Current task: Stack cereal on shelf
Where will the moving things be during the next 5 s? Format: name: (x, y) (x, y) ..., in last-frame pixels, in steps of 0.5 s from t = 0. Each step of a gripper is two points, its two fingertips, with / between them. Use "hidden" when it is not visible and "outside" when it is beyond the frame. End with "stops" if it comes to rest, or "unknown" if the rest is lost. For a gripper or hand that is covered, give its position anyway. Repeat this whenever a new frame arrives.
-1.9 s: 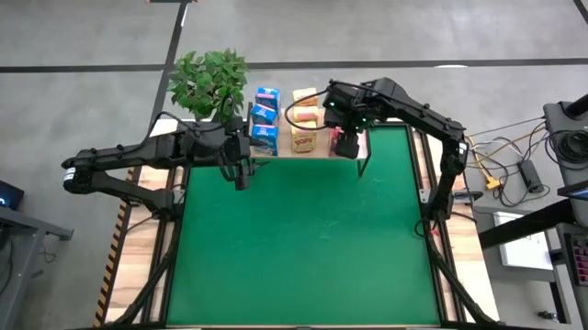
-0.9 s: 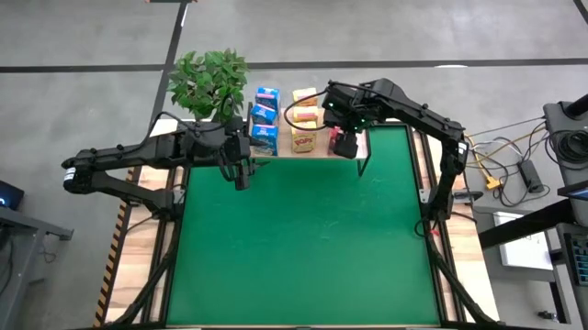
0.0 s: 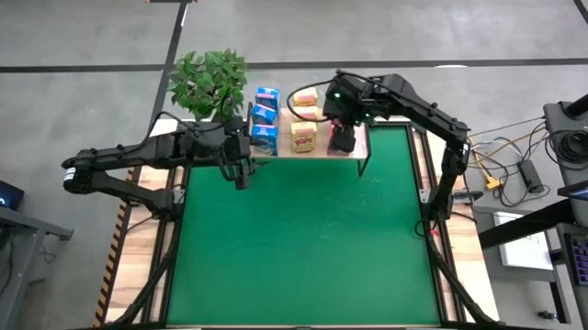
robot's left gripper: (268, 144)/(270, 160) (268, 144)/(270, 160) (268, 145)/(270, 160) (268, 145)/(270, 160) (275, 146)/(277, 161) (288, 149)/(289, 151) (288, 149)/(288, 149) (288, 149)/(288, 149) (288, 149)/(288, 149) (282, 144)/(282, 144) (283, 145)/(283, 145)
robot's right gripper: (334, 131)/(337, 118) (325, 132)/(325, 130) (327, 132)/(327, 132) (328, 133)/(328, 133) (317, 121)/(317, 121) (311, 121)/(311, 121) (310, 126)/(310, 126) (311, 126)/(311, 126) (294, 122)/(294, 122) (294, 130)/(294, 130) (295, 129)/(295, 129)

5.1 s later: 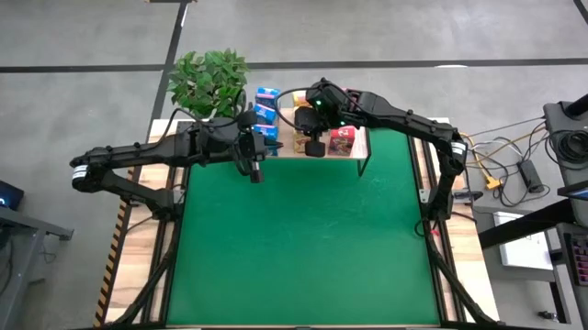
robot's left gripper: (283, 145)/(283, 145) (283, 145)/(283, 145) (283, 145)/(283, 145) (283, 145)/(283, 145) (283, 145)/(283, 145) (283, 145)/(283, 145) (283, 145)/(283, 145) (283, 145)/(283, 145) (274, 133)/(274, 133) (246, 115)/(246, 115) (247, 112)/(247, 112)
robot's right gripper: (296, 128)/(296, 128) (295, 127)/(295, 127) (298, 121)/(298, 121) (305, 117)/(305, 117) (315, 123)/(315, 123) (311, 125)/(311, 125) (310, 122)/(310, 122) (306, 103)/(306, 103) (299, 98)/(299, 98) (303, 101)/(303, 101) (305, 105)/(305, 105)

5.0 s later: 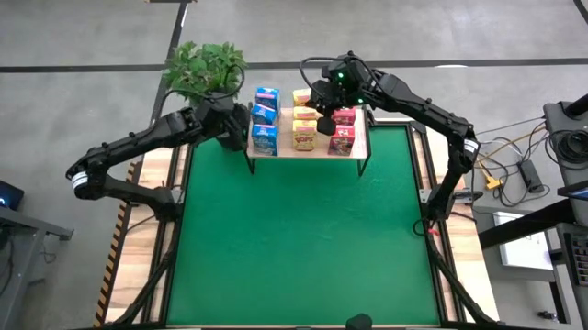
robot's left gripper: (247, 112)/(247, 112) (251, 114)/(251, 114) (248, 111)/(248, 111) (252, 115)/(252, 115) (252, 117)/(252, 117) (253, 120)/(253, 120) (254, 122)/(254, 122) (249, 121)/(249, 121) (258, 147)/(258, 147) (255, 177)/(255, 177) (246, 190)/(246, 190)
robot's right gripper: (305, 105)/(305, 105) (306, 108)/(306, 108) (286, 108)/(286, 108) (274, 110)/(274, 110) (273, 111)/(273, 110) (274, 111)/(274, 111) (274, 111)/(274, 111) (286, 108)/(286, 108) (301, 147)/(301, 147) (328, 168)/(328, 168) (345, 178)/(345, 178)

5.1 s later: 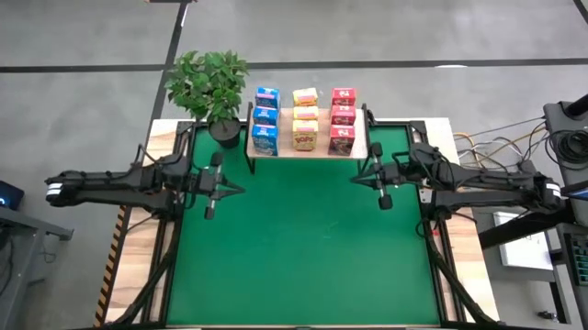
robot's right gripper: (348, 180)/(348, 180) (366, 183)/(366, 183) (375, 188)/(375, 188) (374, 192)/(374, 192) (375, 202)/(375, 202) stops

